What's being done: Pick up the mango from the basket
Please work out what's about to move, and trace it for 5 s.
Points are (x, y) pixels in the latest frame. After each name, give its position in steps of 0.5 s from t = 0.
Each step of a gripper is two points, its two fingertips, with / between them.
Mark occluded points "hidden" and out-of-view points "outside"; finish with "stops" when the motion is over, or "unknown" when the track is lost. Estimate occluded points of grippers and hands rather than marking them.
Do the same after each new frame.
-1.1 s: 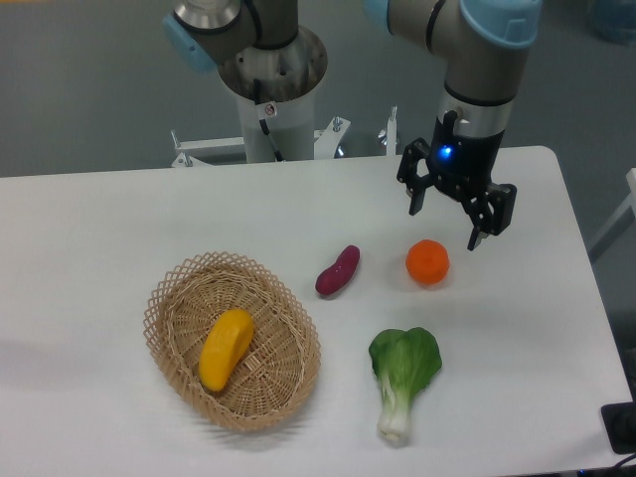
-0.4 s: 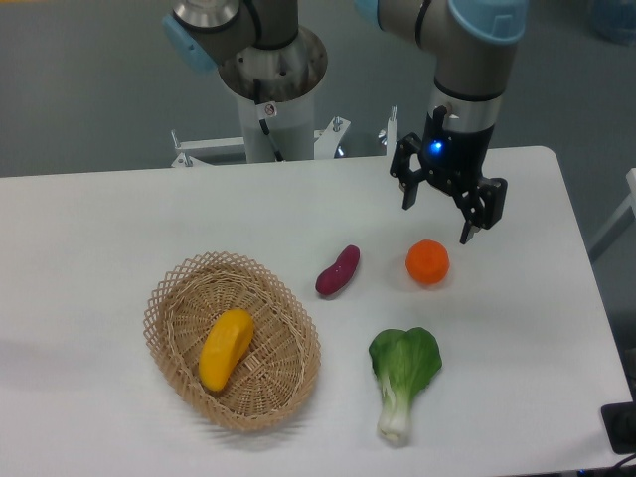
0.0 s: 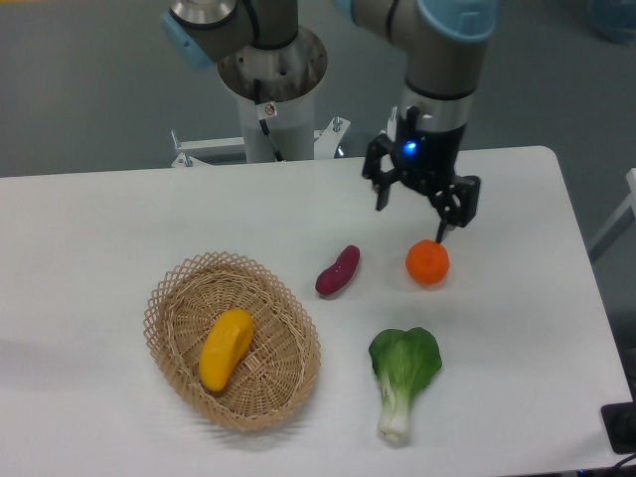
yellow mango: (226, 349) (226, 349) (226, 349) (226, 349) (226, 349) (227, 353) (230, 359) (260, 353) (327, 337) (402, 301) (431, 278)
gripper: (441, 237)/(386, 208) (355, 261)/(298, 236) (287, 309)/(230, 289) (271, 339)/(217, 324) (258, 344)/(207, 329) (257, 347)/(213, 334) (247, 347)/(223, 339) (272, 345)/(246, 339) (343, 328)/(314, 322) (424, 296)/(395, 287) (456, 267)/(428, 256)

